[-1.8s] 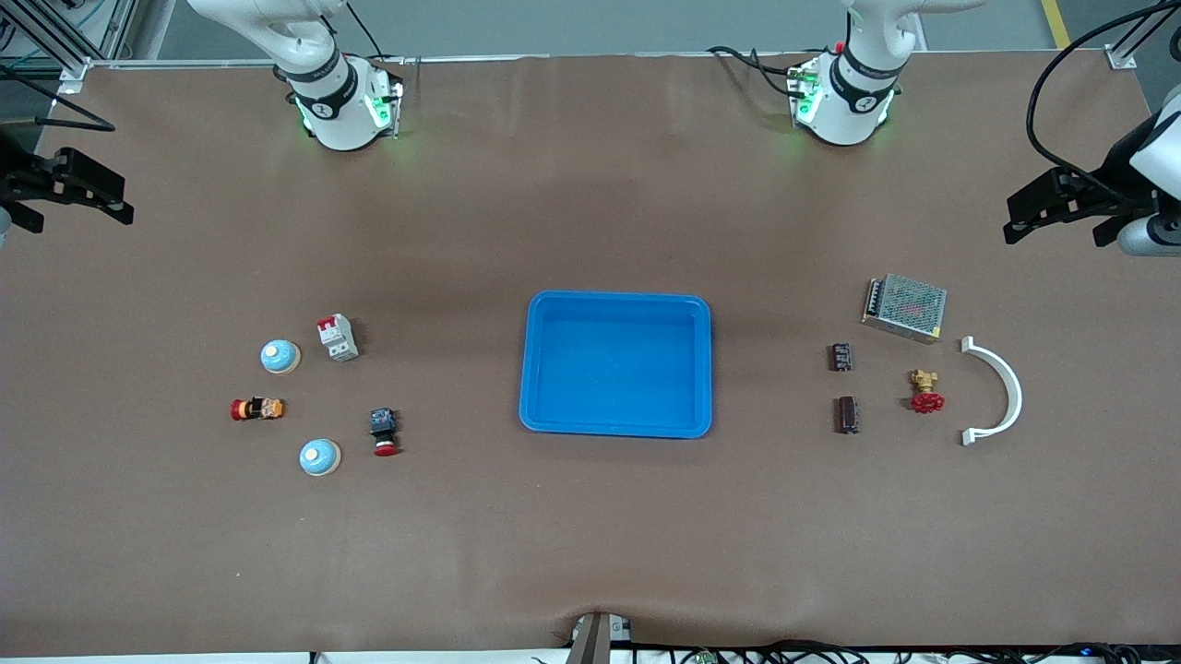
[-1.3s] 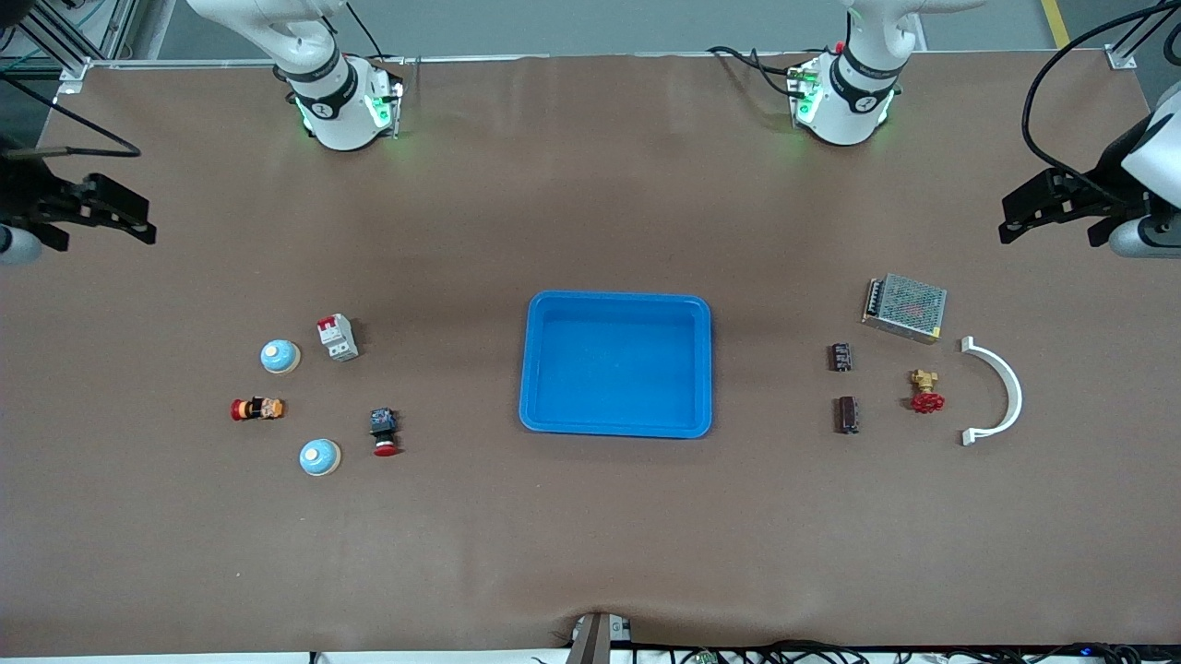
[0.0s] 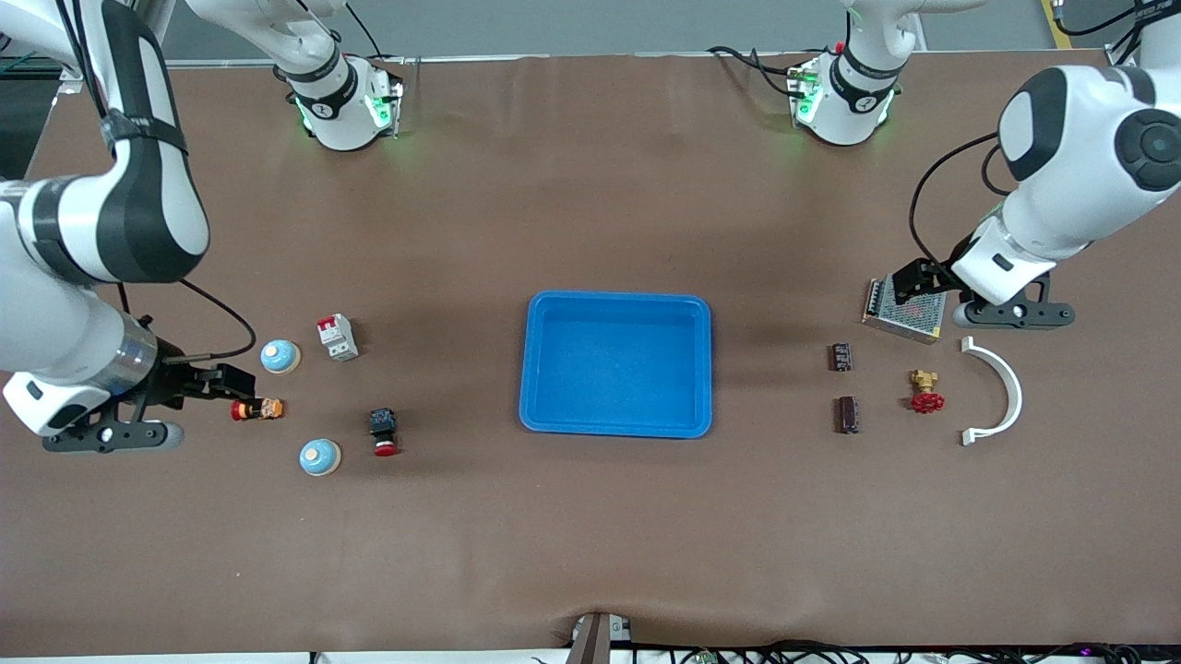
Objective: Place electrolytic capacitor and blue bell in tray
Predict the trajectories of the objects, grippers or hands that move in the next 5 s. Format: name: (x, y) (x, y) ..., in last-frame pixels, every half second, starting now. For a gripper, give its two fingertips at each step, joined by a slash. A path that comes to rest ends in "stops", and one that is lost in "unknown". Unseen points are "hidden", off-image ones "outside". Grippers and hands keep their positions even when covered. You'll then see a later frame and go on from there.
robot's left gripper: (898, 301)/(958, 302) (878, 313)/(933, 314) (846, 331)/(898, 333) (823, 349)/(871, 351) (819, 353)/(866, 355) (816, 356)/(863, 358) (831, 359)/(878, 360) (830, 362)/(877, 363) (825, 364)/(871, 365) (828, 366)/(855, 365) (825, 365)/(841, 364)
robot's right gripper: (184, 403)/(249, 399) (220, 441)/(280, 438) (246, 462)/(302, 459) (257, 466)/(312, 460) (279, 460)/(331, 449) (272, 456)/(323, 440) (281, 455)/(330, 439) (284, 459)/(333, 443) (288, 464)/(337, 448) stops

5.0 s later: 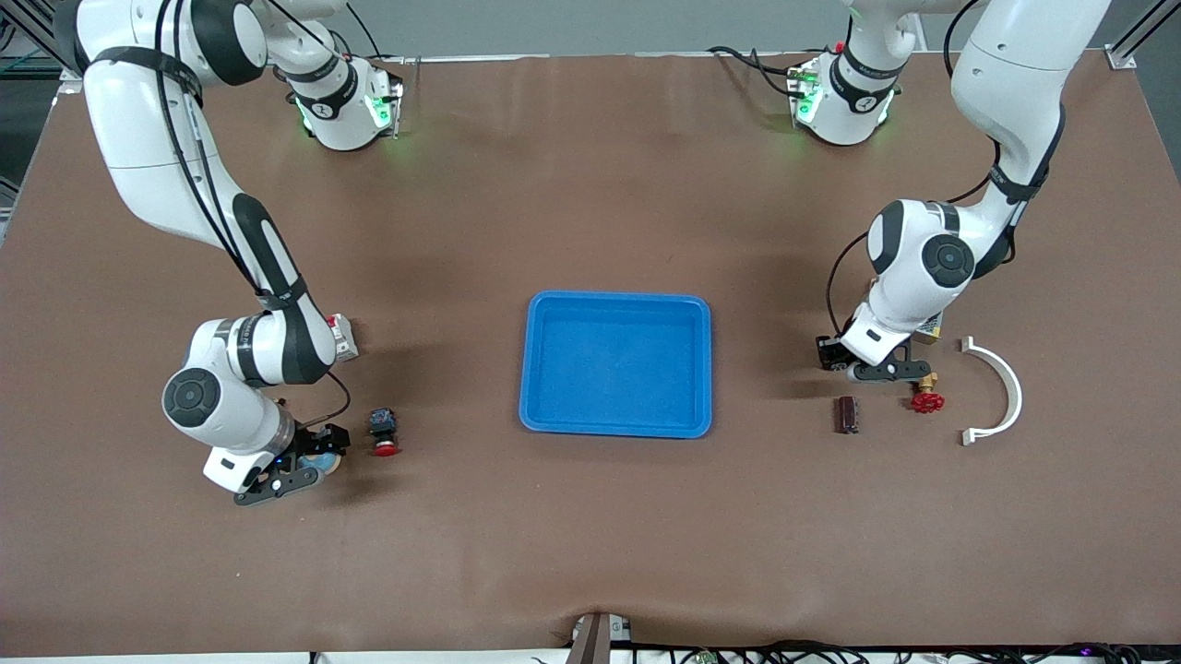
blue bell: (319, 456) (318, 457) (315, 462) (331, 457) (378, 432) (424, 408) (500, 376) (534, 356) (565, 337) (576, 331) (576, 332)
short black electrolytic capacitor: (841, 356) (852, 354) (875, 352) (866, 348) (813, 334) (761, 320) (719, 305) (703, 306) (688, 307) (678, 315) (670, 326)
robot's left gripper: (825, 365)/(841, 364) (841, 365)/(858, 362) (870, 359)/(885, 349) (871, 359)/(880, 342) (813, 345)/(816, 326) (754, 330)/(752, 311) (718, 316)/(716, 298) (699, 310)/(696, 294) (687, 318)/(684, 301) (676, 319)/(674, 303) (669, 335)/(669, 320)
robot's right gripper: (291, 467)/(340, 451) (300, 466)/(337, 455) (301, 470)/(335, 459) (289, 472)/(324, 460) (301, 450)/(339, 441) (392, 408)/(431, 409) (483, 370)/(521, 376) (519, 356)/(555, 362) (552, 327)/(586, 334) (561, 322)/(593, 329) (562, 320)/(594, 327)

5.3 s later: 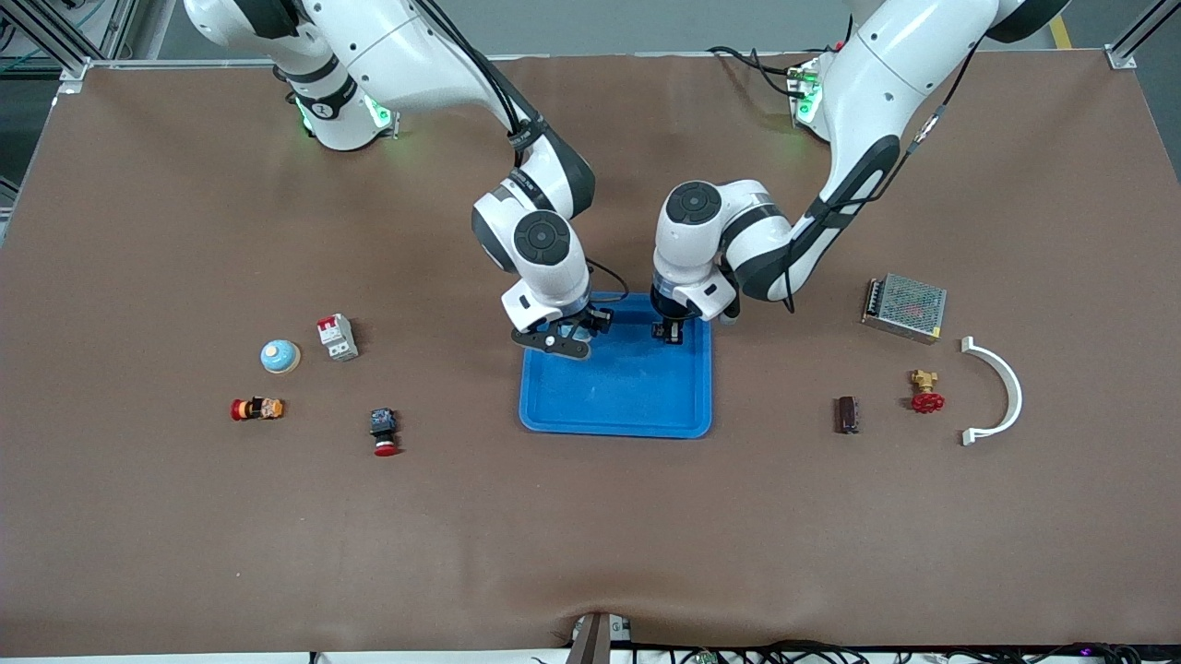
robot's left gripper: (668, 342)/(667, 327) (672, 349)/(673, 335) (672, 350)/(672, 336) (672, 353)/(673, 338) (674, 366)/(675, 328) (684, 376)/(684, 335) (706, 380)/(703, 333) (755, 403)/(760, 349) (859, 430)/(882, 380) (886, 437)/(920, 396) (891, 430)/(946, 417)
robot's right gripper: (562, 323)/(594, 330) (562, 327)/(593, 334) (558, 330)/(589, 337) (559, 334)/(590, 341) (553, 332)/(598, 342) (545, 306)/(596, 315) (443, 269)/(505, 272) (323, 245)/(392, 241) (245, 250)/(313, 241) (217, 291)/(279, 277) (216, 317)/(274, 303)

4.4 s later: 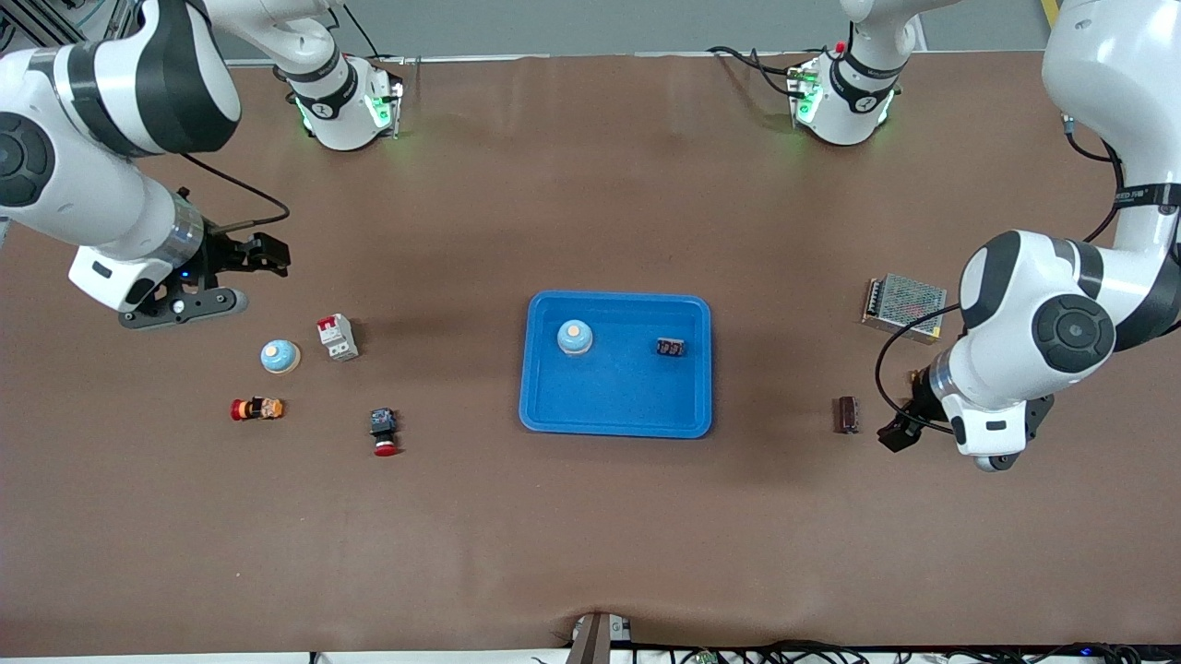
robot's left gripper: (885, 435)/(917, 392) (890, 433)/(941, 412) (879, 425)/(937, 422) (874, 422)/(932, 424) (844, 427)/(895, 431) (837, 412)/(886, 417) (839, 410)/(890, 415) (835, 413)/(886, 418) (833, 418)/(882, 423) (831, 417)/(880, 422) (828, 418)/(867, 419)
robot's right gripper: (219, 283)/(282, 270) (214, 313)/(273, 299) (210, 333)/(266, 319) (213, 358)/(266, 343) (228, 368)/(278, 353) (234, 362)/(283, 348) (237, 356)/(285, 342) (242, 356)/(290, 343) (248, 360)/(295, 347) stops

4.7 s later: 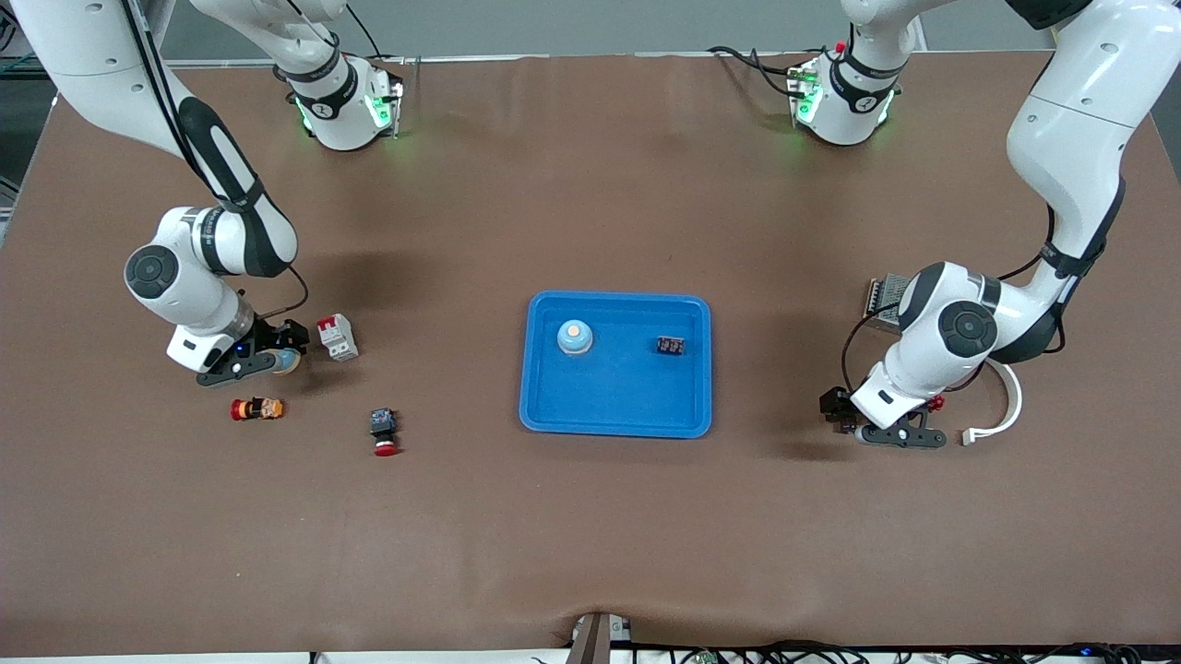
blue bell: (279, 356) (279, 356) (279, 356) (278, 356) (274, 356) (248, 349) (266, 342) (348, 341) (447, 343) (530, 359) (552, 373)
long dark brown electrolytic capacitor: (847, 415) (864, 418) (881, 420) (903, 422) (942, 419) (942, 418) (888, 407) (815, 394) (749, 382) (710, 389) (678, 383)
robot's left gripper: (830, 417)/(878, 421) (823, 415)/(850, 414) (828, 415)/(846, 414) (911, 421)/(928, 414) (946, 421)/(959, 407) (927, 425)/(936, 407) (878, 417)/(883, 397) (809, 404)/(812, 382) (743, 389)/(744, 368) (703, 395)/(702, 375) (675, 392)/(675, 373)
robot's right gripper: (254, 364)/(300, 350) (254, 364)/(300, 350) (257, 363)/(298, 351) (261, 363)/(295, 353) (260, 363)/(293, 353) (228, 353)/(264, 342) (236, 345)/(277, 337) (321, 338)/(362, 337) (434, 338)/(473, 345) (515, 351)/(551, 362) (539, 367)/(572, 378)

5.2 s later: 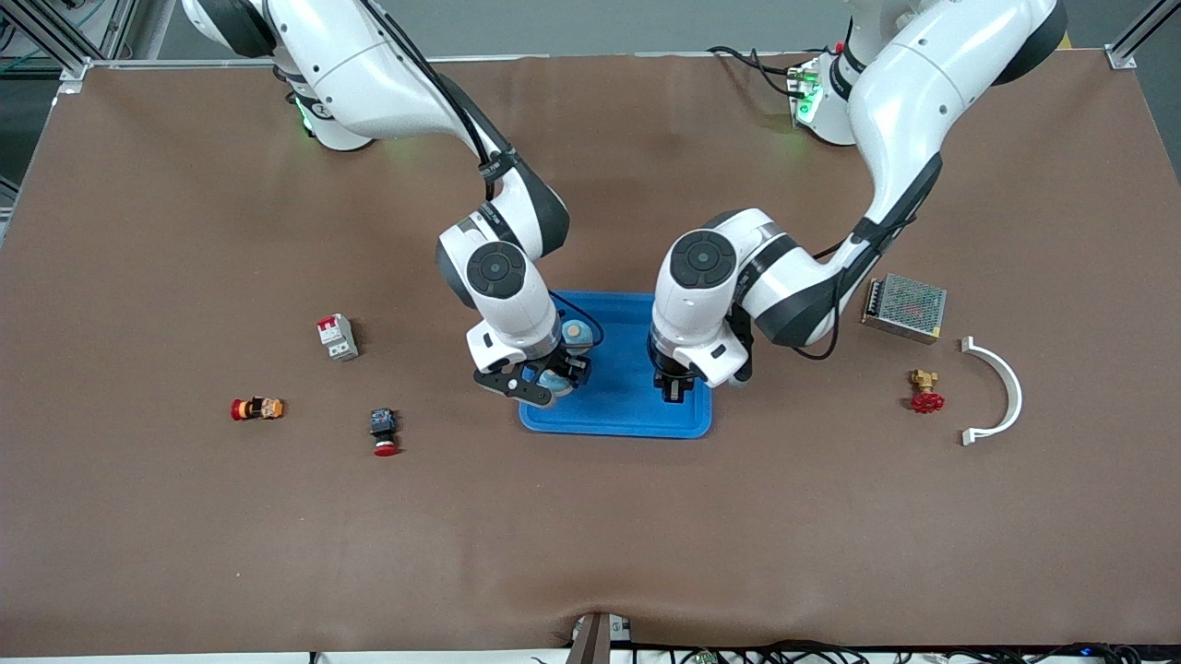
robot's left gripper: (668, 391)/(668, 373) (661, 398)/(662, 381) (660, 396)/(661, 379) (661, 395)/(662, 378) (660, 392)/(661, 376) (660, 393)/(662, 376) (662, 403)/(665, 369) (666, 414)/(669, 369) (672, 414)/(676, 367) (720, 436)/(727, 385) (805, 477)/(819, 424)
robot's right gripper: (542, 371)/(575, 382) (549, 375)/(582, 386) (553, 381)/(585, 391) (548, 380)/(591, 393) (547, 381)/(593, 394) (505, 313)/(561, 326) (387, 237)/(454, 245) (203, 239)/(273, 242) (158, 260)/(227, 262) (82, 263)/(152, 266) (69, 275)/(142, 275)

